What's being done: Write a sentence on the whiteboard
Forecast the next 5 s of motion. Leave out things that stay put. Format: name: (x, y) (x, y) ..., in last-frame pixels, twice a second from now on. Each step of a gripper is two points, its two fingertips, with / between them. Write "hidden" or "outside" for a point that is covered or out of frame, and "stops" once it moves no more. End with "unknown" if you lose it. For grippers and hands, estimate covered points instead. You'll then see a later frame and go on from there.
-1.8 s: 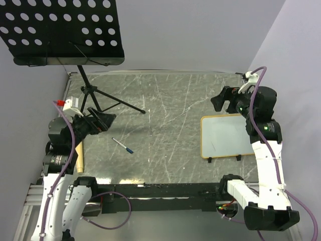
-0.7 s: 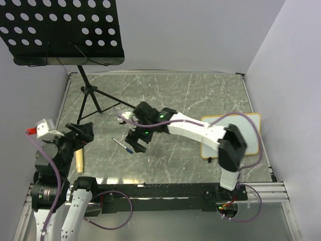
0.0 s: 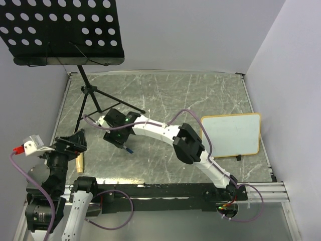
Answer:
white marker pen: (121, 144) (122, 143) (142, 129) (153, 117) (156, 115) (158, 114) (160, 121) (165, 131) (167, 134) stops
blue marker cap: (129, 151) (131, 147) (151, 136) (161, 128) (162, 127) (162, 127) (158, 134) hidden hidden hidden hidden
robot's left gripper: (66, 137)/(82, 128) (70, 138)/(85, 130) (104, 130)/(115, 130) (135, 131)/(141, 129) (158, 125)/(167, 122) (163, 122)/(164, 121) (159, 132)/(160, 133) (161, 139)/(161, 140) (162, 142)/(162, 143) stops
robot's right gripper: (118, 147)/(123, 138) (123, 146)/(124, 144) (147, 140)/(148, 139) (154, 119)/(155, 119) (156, 117)/(157, 117) (157, 116)/(158, 116) (162, 119)/(169, 112) (174, 142)/(168, 125) (169, 145)/(163, 134) (165, 142)/(162, 135) (165, 143)/(162, 136)

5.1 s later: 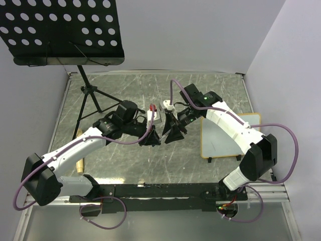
white marker pen: (167, 134) (166, 133) (167, 131) (173, 122) (185, 116) (195, 112) (199, 111) (207, 108) (211, 106) stops
robot's left gripper: (160, 142)/(160, 143) (160, 143)/(160, 144) (159, 138)/(159, 140) (151, 144)/(151, 145) (143, 140)/(144, 141) (134, 139)/(136, 139) (129, 135)/(139, 135) (155, 124)/(165, 129) (197, 129)/(202, 136) (207, 134)/(208, 136) (208, 135)/(208, 135)
robot's right gripper: (165, 143)/(162, 136) (162, 139)/(162, 139) (163, 134)/(163, 133) (173, 123)/(173, 122) (190, 110)/(191, 109) (193, 111)/(194, 110) (198, 111)/(199, 110) (207, 108)/(208, 107) (211, 106)/(212, 105) stops

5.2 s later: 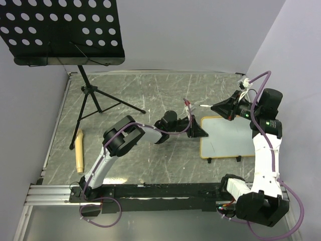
white marker pen: (212, 106) (213, 103) (212, 103) (204, 109) (196, 115) (189, 119) (186, 121) (183, 123) (179, 126) (172, 120) (166, 116)
yellow-framed whiteboard: (230, 137) (229, 125) (215, 115) (196, 118) (184, 116) (177, 117) (174, 117) (173, 116) (172, 115) (172, 118) (174, 122)
robot's left gripper: (208, 135)/(208, 135) (206, 125)/(206, 125) (190, 118)/(190, 118) (172, 122)/(172, 122) (163, 123)/(163, 123) (157, 125)/(157, 125) (155, 124)/(155, 125) (153, 124)/(153, 124) (152, 123)/(152, 123) (151, 125)/(151, 125) (152, 128)/(152, 128)
robot's right gripper: (212, 106)/(213, 106) (213, 103)/(214, 102) (214, 103)/(214, 101) (206, 108)/(206, 107) (196, 115)/(197, 114) (189, 119)/(189, 118) (186, 122)/(186, 120) (182, 124)/(182, 123) (178, 126)/(178, 125) (170, 121)/(171, 119) (163, 117)/(163, 115)

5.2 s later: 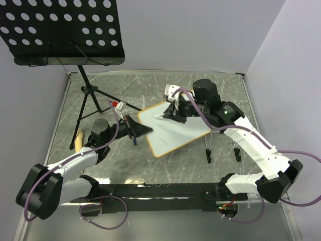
white marker pen: (164, 114) (162, 112) (161, 111) (162, 107) (164, 101) (163, 106) (160, 112) (162, 114) (171, 112) (188, 104) (205, 97)
yellow-framed whiteboard: (175, 124) (177, 123) (177, 123) (175, 122) (171, 118) (169, 115) (170, 114) (174, 113) (182, 111) (198, 111) (214, 110)
robot's left gripper: (152, 129)/(152, 129) (153, 127)/(153, 127) (153, 127)/(153, 127) (153, 127)/(153, 127) (150, 124)/(150, 124) (150, 122)/(150, 122) (151, 123)/(151, 123) (151, 122)/(151, 122) (165, 119)/(166, 119) (194, 101)/(194, 101) (195, 107)/(195, 107)
robot's right gripper: (163, 116)/(163, 114) (160, 114)/(161, 112) (160, 112)/(161, 110) (160, 111)/(160, 109) (165, 103)/(166, 102) (162, 107)/(163, 105) (158, 117)/(158, 115) (158, 102)/(158, 100) (170, 107)/(171, 106) (206, 95)/(208, 94) (206, 95)/(208, 94)

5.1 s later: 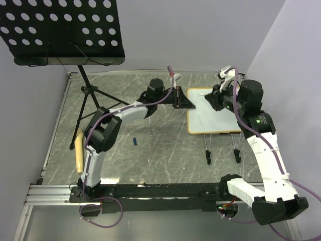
yellow-framed whiteboard: (216, 110) (217, 106) (217, 107) (217, 107) (217, 107) (217, 106) (217, 102) (216, 103) stops

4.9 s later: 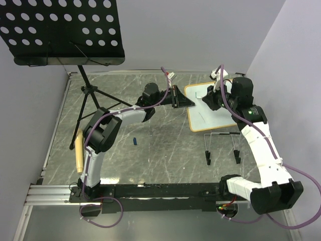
robot's right gripper: (203, 98)/(204, 97) (204, 101)/(205, 100) (203, 94)/(204, 93) (205, 92)/(206, 91) (206, 98)/(207, 98) (201, 102)/(202, 101) (205, 98)/(207, 97) (208, 96)/(209, 95) (206, 95)/(208, 94) (207, 99)/(208, 98) (206, 99)/(207, 98)

